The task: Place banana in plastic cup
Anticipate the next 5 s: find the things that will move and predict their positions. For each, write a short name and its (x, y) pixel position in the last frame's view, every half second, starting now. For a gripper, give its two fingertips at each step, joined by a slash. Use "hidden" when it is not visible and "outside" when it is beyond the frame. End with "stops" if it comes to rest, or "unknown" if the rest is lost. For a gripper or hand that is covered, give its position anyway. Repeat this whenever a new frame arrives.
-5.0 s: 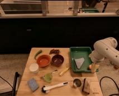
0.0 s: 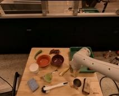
robot's right gripper: (75, 76)/(69, 63) (73, 76)/(67, 64) (72, 77)/(66, 65) (71, 77)/(66, 65) (70, 77)/(65, 66) (70, 78)/(65, 66) (69, 77)/(65, 66) (68, 76)/(64, 66) (66, 73)/(65, 70) (67, 72)/(66, 71) (67, 71)/(67, 70)

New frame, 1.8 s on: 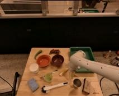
yellow banana: (64, 72) (64, 72) (64, 72) (64, 72) (64, 72) (64, 73) (64, 73) (63, 73) (62, 73) (61, 74) (60, 74)
robot's right gripper: (70, 77)/(65, 65) (70, 77)/(65, 66) (70, 78)/(65, 66) (69, 77)/(64, 65) (67, 74)/(64, 69) (66, 72)/(66, 71) (67, 71)/(66, 71) (67, 71)/(67, 70) (66, 71)/(66, 70) (66, 70)/(65, 70) (64, 70)/(64, 70)

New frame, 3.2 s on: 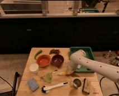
yellow banana: (64, 73) (63, 73) (62, 74) (61, 74) (60, 74) (59, 74) (58, 75) (57, 75) (56, 75) (55, 75) (54, 76)
robot's right gripper: (67, 71)/(67, 70) (67, 71)/(67, 70) (66, 70)/(66, 70) (65, 70)/(64, 70) (64, 71)/(63, 70) (62, 71)/(62, 70) (61, 71)/(61, 71) (60, 72)/(60, 71) (59, 73)/(59, 72) (58, 73)/(58, 72) (57, 73)/(57, 73)

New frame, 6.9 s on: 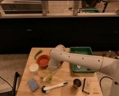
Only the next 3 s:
yellow banana: (47, 77) (45, 78) (44, 79) (43, 81) (44, 79) (45, 77) (46, 75)
robot's right gripper: (51, 74)/(50, 73) (49, 74)/(48, 73) (47, 74)/(47, 74) (46, 77)/(45, 77) (45, 77)/(44, 76) (50, 77)/(43, 71) (53, 78)/(44, 69)

